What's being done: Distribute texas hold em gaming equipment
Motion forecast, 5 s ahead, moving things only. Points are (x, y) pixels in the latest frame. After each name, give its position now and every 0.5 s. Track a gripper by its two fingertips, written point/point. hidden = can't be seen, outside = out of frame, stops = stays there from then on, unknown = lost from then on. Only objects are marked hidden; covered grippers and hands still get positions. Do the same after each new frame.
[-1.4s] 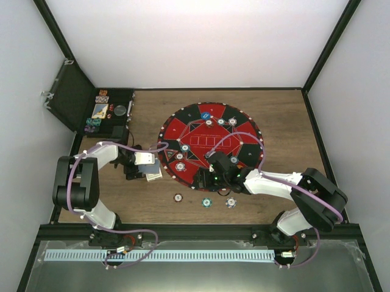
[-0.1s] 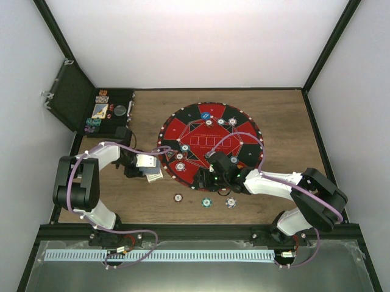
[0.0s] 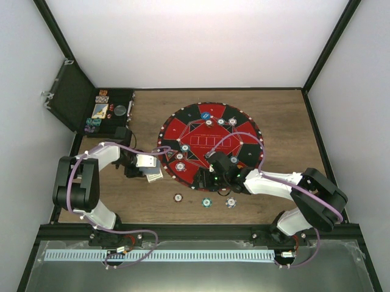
deck of blue-backed cards: (150, 167) (151, 165) (152, 163) (153, 161) (158, 161) (161, 161) (161, 162) (161, 167) (159, 171) stops
left gripper: (149, 159)/(147, 175) (150, 157)/(149, 172) (151, 155)/(150, 170) (152, 153)/(152, 168) (157, 153)/(156, 169) (160, 154)/(159, 169) (161, 154)/(160, 170) (160, 160)/(159, 175) (159, 163)/(158, 179) stops
right gripper: (193, 178)/(192, 186) (187, 173)/(187, 181) (181, 169)/(182, 177) (175, 164)/(177, 173) (170, 164)/(172, 172) (165, 164)/(167, 172) (162, 164)/(164, 172) (160, 168)/(163, 175) (160, 171)/(162, 179) stops

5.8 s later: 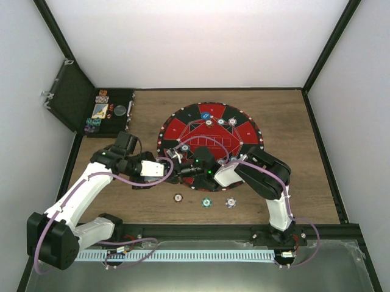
blue-backed playing card: hidden hidden hidden hidden hidden (158, 178) (159, 178) (166, 181) (173, 184) (179, 187) (179, 187)

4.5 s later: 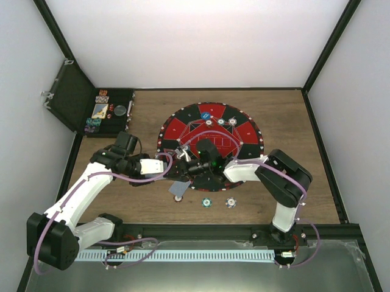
deck of blue-backed cards: (155, 171) (155, 171) (155, 172) (154, 172) (152, 173) (152, 174) (152, 174) (151, 174) stops
blue-backed playing card: (179, 187) (179, 187) (179, 187) (179, 186) (179, 186) (179, 186) (179, 186) (179, 186) (173, 187) (168, 187) (168, 187)
blue-backed playing card: hidden hidden (161, 169) (172, 159) (169, 142) (169, 136) stops
left gripper: (155, 164)/(154, 179) (155, 164)/(154, 180) (155, 164)/(154, 180) (154, 164)/(154, 180) (152, 166)/(152, 181) (152, 166)/(151, 182) (152, 166)/(151, 182) (151, 166)/(151, 182) stops
right gripper: (163, 172)/(165, 177) (165, 173)/(166, 176) (169, 172)/(169, 174) (180, 161)/(181, 163) (175, 143)/(176, 145) (179, 132)/(181, 137) (184, 153)/(187, 161) (182, 175)/(184, 181) (175, 182)/(176, 187) (166, 188)/(167, 193) (167, 183)/(168, 187)

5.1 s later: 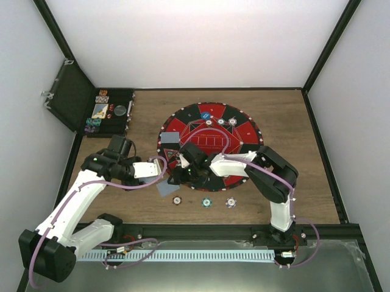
blue-backed playing card: (168, 187) (152, 193) (147, 194) stops
right gripper: (168, 180)/(169, 184) (153, 189)/(154, 194) (152, 187)/(153, 192) (157, 178)/(160, 185) (161, 171)/(164, 179) (158, 171)/(161, 179) (158, 171)/(161, 179) (159, 170)/(162, 177) (155, 172)/(157, 177) (160, 171)/(161, 174) (163, 171)/(163, 173)

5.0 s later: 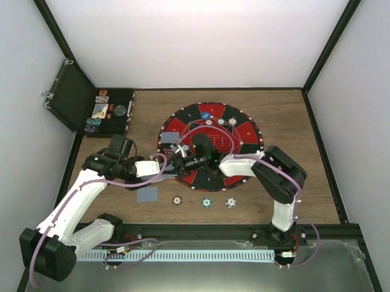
blue-backed playing card: (166, 172) (171, 172) (178, 167) (205, 120) (214, 106) (213, 112) stops
right gripper: (163, 171)/(163, 173) (165, 170)/(165, 172) (174, 165)/(175, 167) (203, 118)/(203, 120) (212, 104)/(213, 106) (215, 105)/(218, 109) (219, 99)/(222, 106) (184, 153)/(187, 160) (165, 167)/(168, 174) (160, 169)/(163, 176) (154, 168)/(157, 175)

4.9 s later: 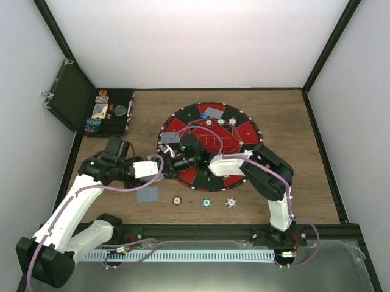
blue-backed playing card: hidden hidden hidden hidden (161, 172) (166, 169) (200, 162) (227, 158) (235, 163) (236, 167) hidden
right gripper: (154, 168)/(157, 175) (154, 170)/(157, 174) (158, 171)/(159, 173) (159, 172)/(160, 174) (161, 171)/(162, 173) (164, 169)/(165, 171) (198, 162)/(199, 164) (225, 158)/(226, 160) (237, 159)/(239, 163) (230, 154)/(233, 161) (202, 155)/(206, 163)

